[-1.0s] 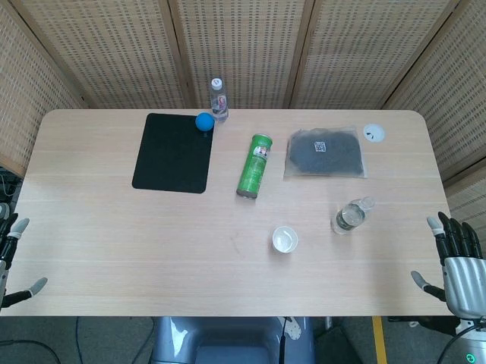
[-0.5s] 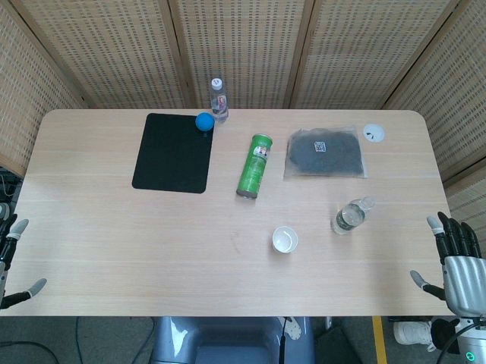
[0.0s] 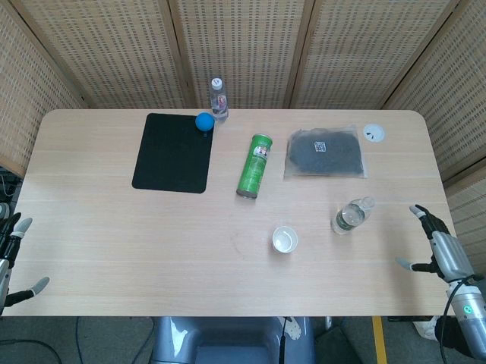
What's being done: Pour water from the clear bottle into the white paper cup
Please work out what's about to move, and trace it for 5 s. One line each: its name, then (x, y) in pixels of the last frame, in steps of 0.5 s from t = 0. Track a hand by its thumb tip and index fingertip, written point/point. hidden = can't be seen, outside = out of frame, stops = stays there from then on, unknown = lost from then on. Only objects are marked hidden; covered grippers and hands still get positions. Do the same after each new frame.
clear uncapped water bottle: (352, 215) (352, 215) (352, 215) (350, 215) (349, 213) (348, 213) (343, 222) (341, 223) (342, 221) (339, 221) (334, 222)
right robot hand: (396, 259)/(410, 207) (374, 243)/(384, 199) (352, 231)/(363, 188) (337, 229)/(348, 187) (335, 223)/(337, 198) (335, 221)/(337, 202) (334, 230)/(333, 208) (332, 231)/(330, 208) (331, 229)/(329, 205) (328, 229)/(326, 204) (323, 230)/(321, 206)

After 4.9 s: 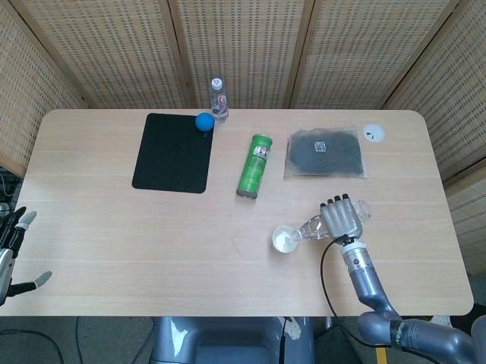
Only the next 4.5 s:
clear uncapped water bottle: (335, 222) (332, 222) (331, 219) (327, 209) (330, 203) (333, 205) (334, 207) (333, 209) stops
right robot hand: (324, 230)/(322, 206) (321, 230)/(319, 206) (323, 230)/(321, 202) (317, 222)/(321, 195) (314, 213)/(320, 194) (318, 212)/(323, 195) (320, 213)/(324, 196) (318, 217)/(324, 185) (325, 222)/(339, 177) (342, 234)/(349, 187)

